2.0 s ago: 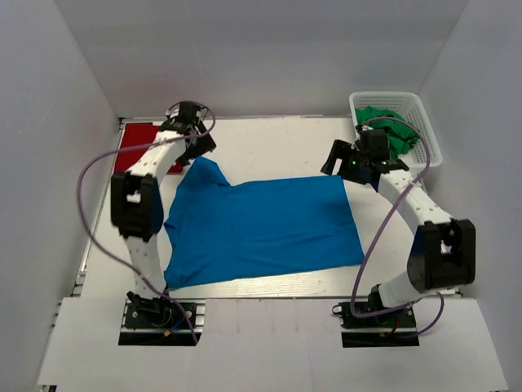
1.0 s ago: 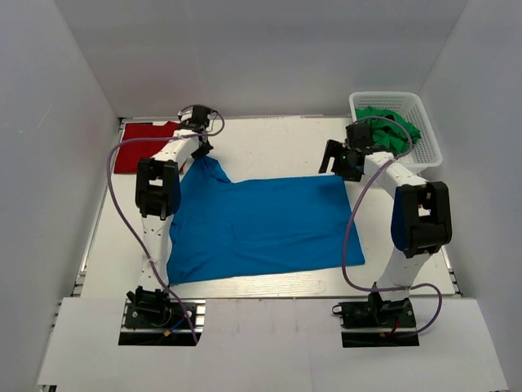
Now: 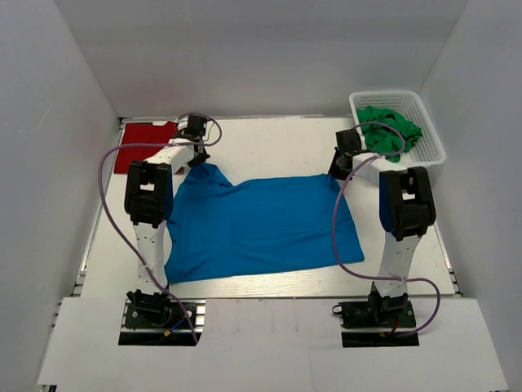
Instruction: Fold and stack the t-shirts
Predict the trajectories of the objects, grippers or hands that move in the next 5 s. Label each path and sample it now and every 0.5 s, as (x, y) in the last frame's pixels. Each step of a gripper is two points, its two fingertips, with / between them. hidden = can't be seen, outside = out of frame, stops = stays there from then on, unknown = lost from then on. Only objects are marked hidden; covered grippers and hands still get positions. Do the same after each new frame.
blue t-shirt: (256, 225) (260, 228) (264, 237) (264, 241) (263, 243) (263, 243) (263, 243) (269, 214) (275, 198) stops
robot's left gripper: (197, 163)/(197, 163) (184, 184)/(184, 184) (182, 231)/(182, 231) (182, 261)/(182, 261) (166, 274)/(183, 257) (179, 242)/(199, 222) (185, 239)/(205, 223) (207, 179)/(225, 165) (271, 131)/(286, 121) (274, 109)/(292, 103) (243, 214)/(265, 211)
robot's right gripper: (335, 176)/(335, 176) (344, 179)/(344, 179) (348, 187)/(348, 187) (351, 196)/(351, 196) (346, 205)/(366, 213) (326, 197)/(349, 201) (316, 216)/(338, 219) (310, 227)/(331, 228) (285, 280)/(295, 267) (291, 249)/(313, 245) (305, 260)/(328, 264)

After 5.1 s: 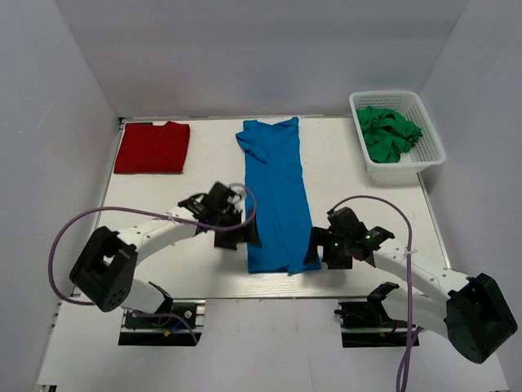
blue t-shirt: (277, 196) (277, 196) (277, 192) (276, 180) (275, 169) (274, 165) (274, 164) (274, 164) (274, 164) (275, 172) (276, 190)
robot's left gripper: (238, 248)/(261, 246) (250, 272)/(261, 271) (255, 270)/(255, 270) (260, 215)/(260, 215) (254, 178)/(254, 178) (250, 167)/(251, 167) (236, 164)/(255, 156) (230, 201)/(249, 194) (246, 211)/(252, 209) (250, 212)/(250, 212) (246, 210)/(246, 210)
robot's right gripper: (304, 262)/(327, 266) (304, 260)/(324, 264) (311, 262)/(311, 262) (306, 208)/(306, 208) (306, 178)/(306, 178) (302, 165)/(302, 165) (293, 144)/(310, 152) (301, 189)/(319, 195) (301, 203)/(310, 207) (304, 206)/(304, 206) (311, 202)/(311, 202)

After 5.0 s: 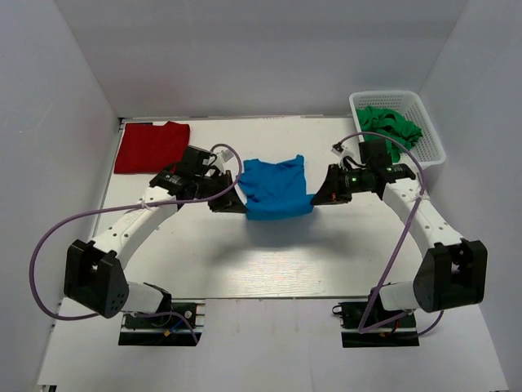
blue t-shirt: (276, 189) (277, 196) (272, 191) (274, 186) (276, 179) stops
robot's left gripper: (246, 210)/(246, 210) (238, 203)/(238, 203) (232, 174)/(232, 174) (237, 156)/(237, 156) (232, 151)/(251, 142) (246, 152)/(266, 144) (251, 166)/(269, 159) (240, 162)/(261, 157) (228, 172)/(250, 167) (227, 178)/(249, 173) (228, 181)/(250, 176)
robot's right gripper: (311, 202)/(311, 202) (302, 191)/(302, 191) (298, 178)/(298, 178) (302, 165)/(302, 165) (303, 146)/(310, 157) (300, 147)/(312, 155) (292, 162)/(302, 172) (296, 158)/(311, 166) (294, 185)/(312, 192) (293, 193)/(304, 197) (299, 190)/(299, 190)

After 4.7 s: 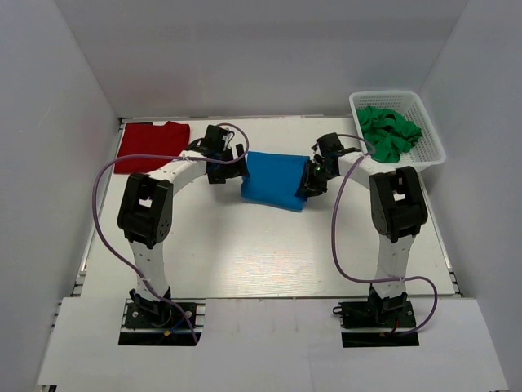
blue t-shirt: (277, 180) (275, 178) (278, 183) (278, 185) (279, 185) (280, 186) (249, 166) (194, 147) (167, 137) (162, 138) (160, 140)
robot's left gripper: (227, 181)/(248, 176) (229, 181)/(250, 176) (231, 186)/(252, 180) (235, 180)/(256, 175) (243, 176)/(260, 173) (262, 178)/(262, 178) (238, 155)/(238, 155) (182, 126)/(182, 126) (146, 111)/(146, 111) (142, 123)/(142, 123) (133, 127)/(133, 127)
robot's right gripper: (297, 195)/(301, 196) (298, 187)/(298, 187) (296, 204)/(296, 204) (289, 192)/(303, 197) (296, 173)/(311, 177) (311, 171)/(328, 177) (319, 171)/(336, 177) (326, 169)/(345, 175) (332, 162)/(352, 168) stops

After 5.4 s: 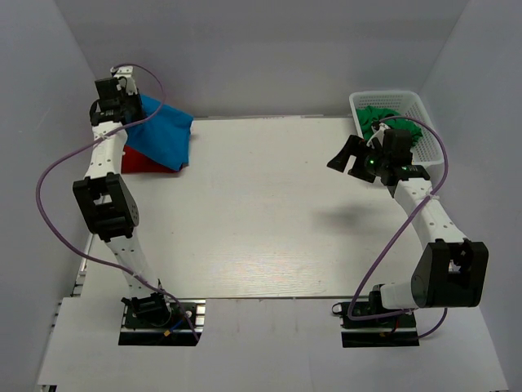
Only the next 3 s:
blue t-shirt: (159, 133) (160, 131) (159, 134) (157, 141) (155, 146) stops
robot's left gripper: (144, 114)/(144, 114) (146, 110)/(146, 110) (144, 114)/(144, 114) (135, 131)/(135, 131) (118, 133)/(141, 124) (135, 144)/(158, 134) (191, 182)/(216, 174)
robot's right gripper: (329, 164)/(348, 171) (329, 164)/(348, 171) (328, 164)/(348, 171) (328, 163)/(347, 171) (327, 163)/(345, 171) (329, 163)/(348, 170) (337, 188)/(358, 193)

